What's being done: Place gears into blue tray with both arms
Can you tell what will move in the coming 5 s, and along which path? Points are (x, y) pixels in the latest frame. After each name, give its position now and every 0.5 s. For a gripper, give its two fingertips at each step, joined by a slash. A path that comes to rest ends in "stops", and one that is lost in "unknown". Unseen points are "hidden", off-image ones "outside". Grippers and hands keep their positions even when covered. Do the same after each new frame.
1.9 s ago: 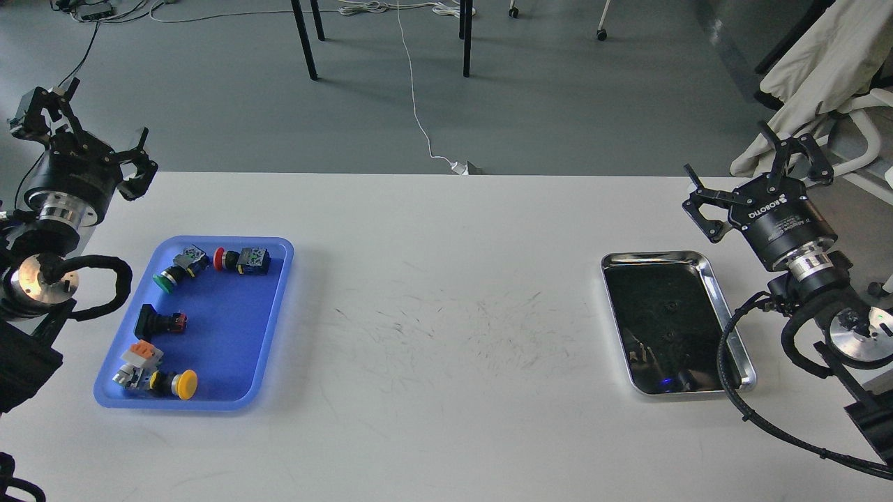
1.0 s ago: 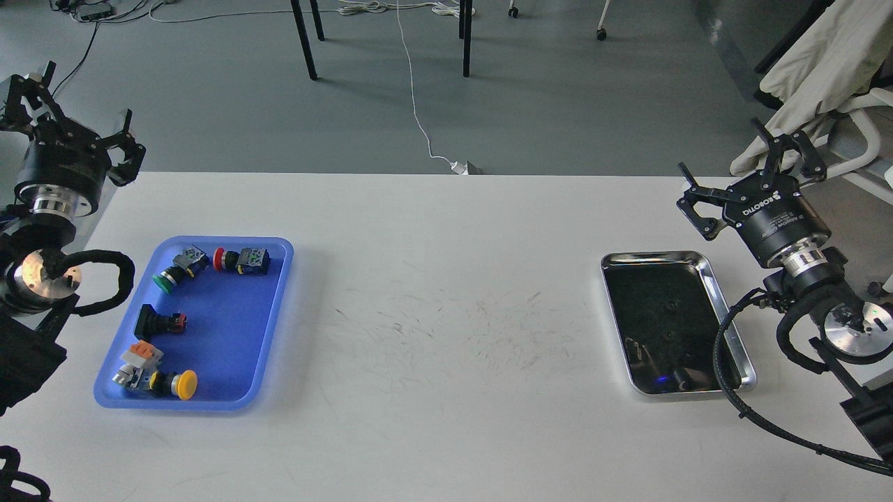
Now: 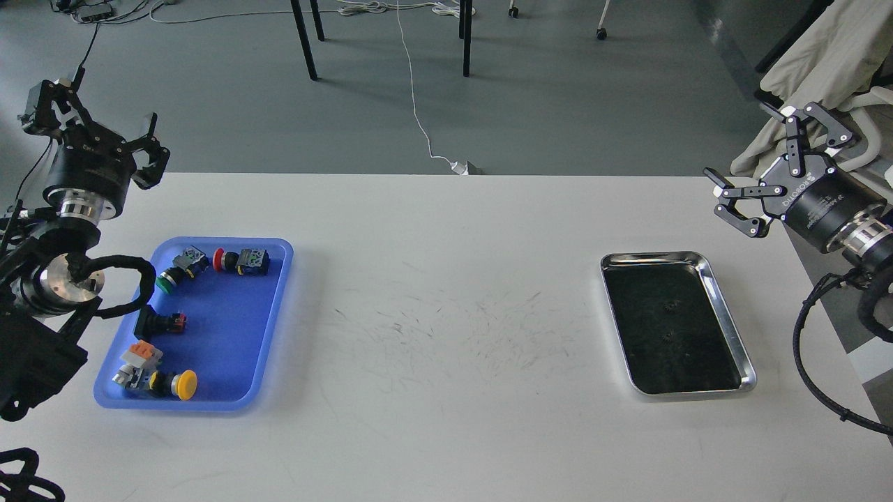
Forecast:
small black gear: (673, 304) (673, 304) (673, 304) (673, 304) (673, 304) (667, 303) (611, 248) (522, 215) (420, 262) (377, 306) (376, 334)
robot's left gripper: (79, 75)/(147, 115) (91, 75)/(158, 115) (87, 70)/(155, 112) (74, 72)/(143, 114) (70, 72)/(139, 113) (63, 70)/(133, 112) (62, 71)/(132, 113) (42, 66)/(114, 109) (34, 63)/(107, 107) (31, 63)/(105, 107) (26, 60)/(101, 104)
robot's right gripper: (760, 105)/(709, 166) (718, 194)/(744, 241) (700, 271)/(750, 292) (658, 286)/(710, 295) (650, 302)/(692, 306) (671, 306)/(674, 306) (657, 264)/(658, 264) (462, 194)/(464, 194) (403, 267)/(405, 268) (375, 310)/(377, 311) (373, 333)/(390, 342)

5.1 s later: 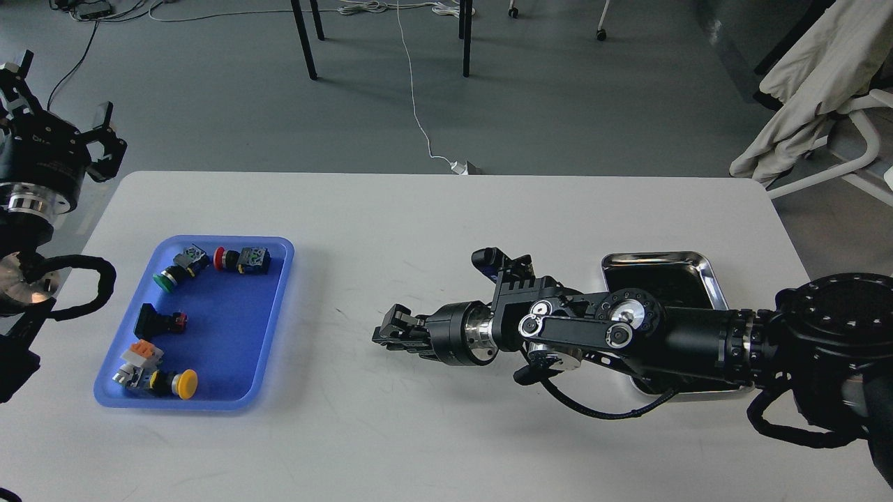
small black gear: (378, 337) (392, 350) (392, 350) (392, 350) (392, 350) (392, 350) (392, 350) (392, 350) (392, 350) hidden hidden
robot's left gripper: (26, 60)/(101, 104) (33, 60)/(107, 104) (11, 58)/(86, 104) outside/(73, 68) (176, 46)/(204, 108) (332, 231)/(307, 237) (385, 275)/(355, 260) (361, 218)/(333, 219) (382, 251)/(353, 250) (450, 347)/(416, 306) (454, 345)/(420, 310)
robot's right gripper: (368, 328)/(401, 347) (363, 281)/(404, 307) (372, 125)/(405, 172) outside/(690, 41) (825, 68)/(765, 127) (794, 126)/(736, 175) (741, 137)/(689, 190) (652, 200)/(645, 255) (692, 217)/(703, 262) (715, 141)/(684, 199) (758, 144)/(707, 196)

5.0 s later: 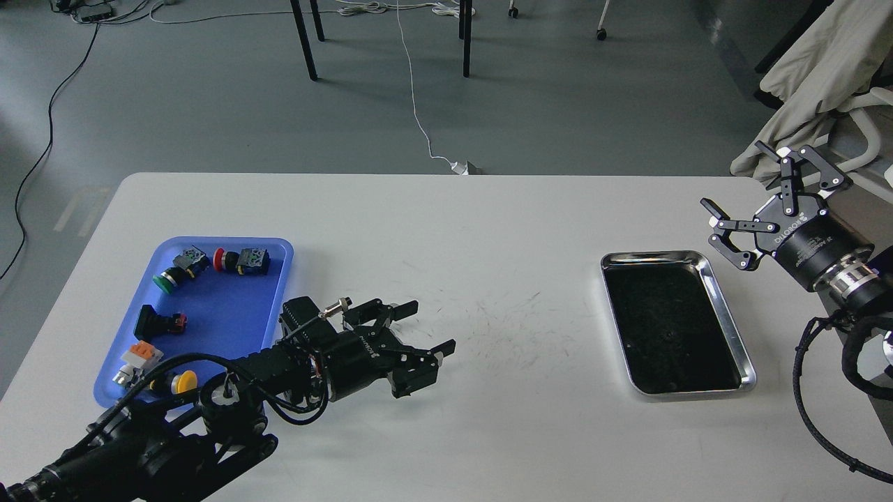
small black gear: hidden (392, 350) (392, 350) (383, 344) (315, 311) (219, 306) stops
robot's left gripper: (453, 344)/(418, 310) (418, 350)/(392, 325) (404, 354)/(386, 337) (395, 346)/(392, 344) (319, 307)/(316, 304) (213, 303)/(208, 300) (236, 313)/(197, 295) (222, 243)/(174, 230) (122, 95)/(117, 139) (156, 101)/(186, 155) (162, 110)/(191, 163)
robot's right gripper: (758, 144)/(707, 196) (756, 147)/(705, 199) (756, 145)/(705, 197) (757, 144)/(706, 196) (762, 138)/(710, 191) (762, 134)/(709, 187) (760, 135)/(708, 188) (761, 125)/(708, 180) (837, 29)/(779, 107) (709, 255)/(751, 276) (684, 317)/(729, 327)

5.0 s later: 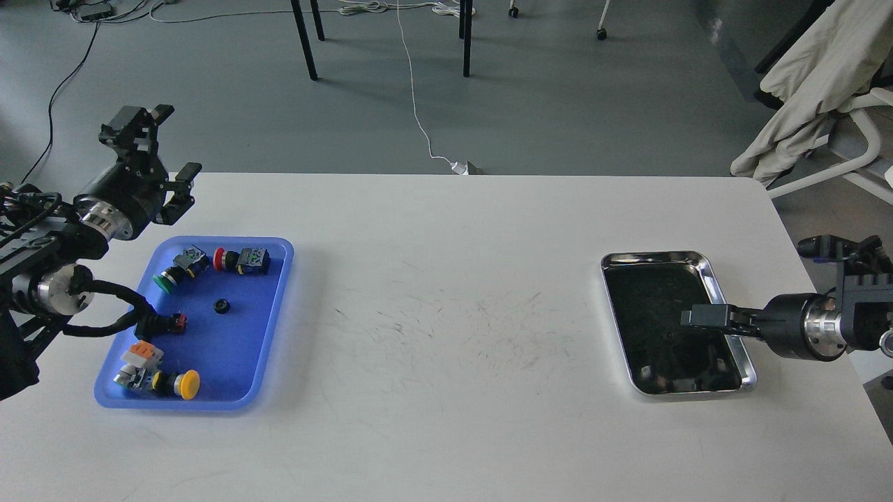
small black gear: (668, 336) (666, 336) (664, 336) (660, 335) (628, 293) (468, 253) (364, 299) (375, 312) (387, 325) (385, 342) (390, 354)
robot's left gripper: (162, 110)/(191, 163) (156, 110)/(186, 162) (157, 113)/(186, 166) (148, 110)/(179, 163) (147, 109)/(177, 162) (146, 108)/(177, 161) (144, 108)/(175, 161) stops
robot's right gripper: (682, 317)/(727, 327) (657, 327)/(686, 330) (657, 329)/(683, 329) (662, 337)/(664, 337) (648, 292)/(649, 292) (483, 249)/(484, 249) (371, 299)/(372, 299) (386, 292)/(386, 293) (389, 324)/(391, 325) (381, 326)/(413, 345) (373, 303)/(410, 332)

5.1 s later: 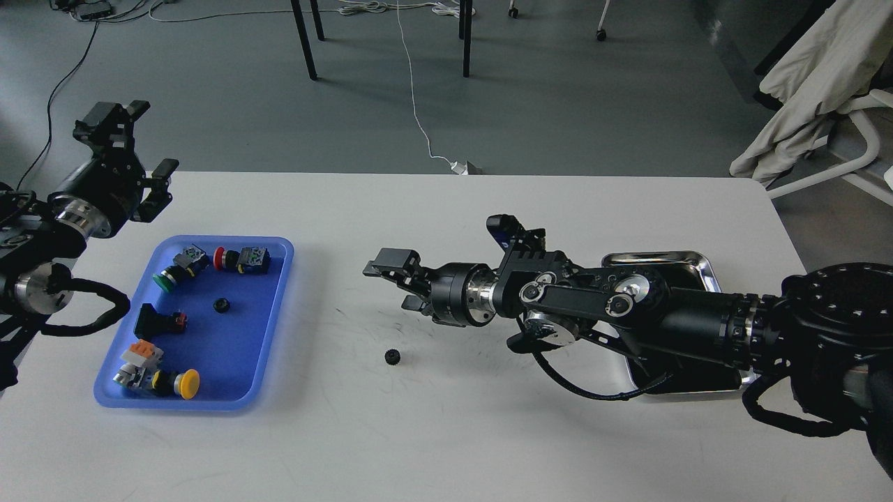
small black gear: (392, 357) (392, 349) (390, 350) hidden (389, 350) (389, 350) (390, 350) (382, 342) (318, 307) (215, 322) (221, 329)
robot's left gripper: (137, 106)/(168, 160) (144, 86)/(172, 142) (327, 143)/(306, 165) (436, 352)/(407, 305) (434, 369)/(408, 327) (413, 364)/(392, 329) (398, 367)/(383, 343) (393, 353)/(390, 349) (309, 293)/(305, 289) (218, 319)/(213, 315) (235, 332)/(212, 317)
robot's right gripper: (367, 263)/(401, 296) (528, 98)/(517, 158) (814, 168)/(746, 197) (814, 179)/(746, 206) (768, 165)/(707, 200) (767, 169)/(706, 204) stops

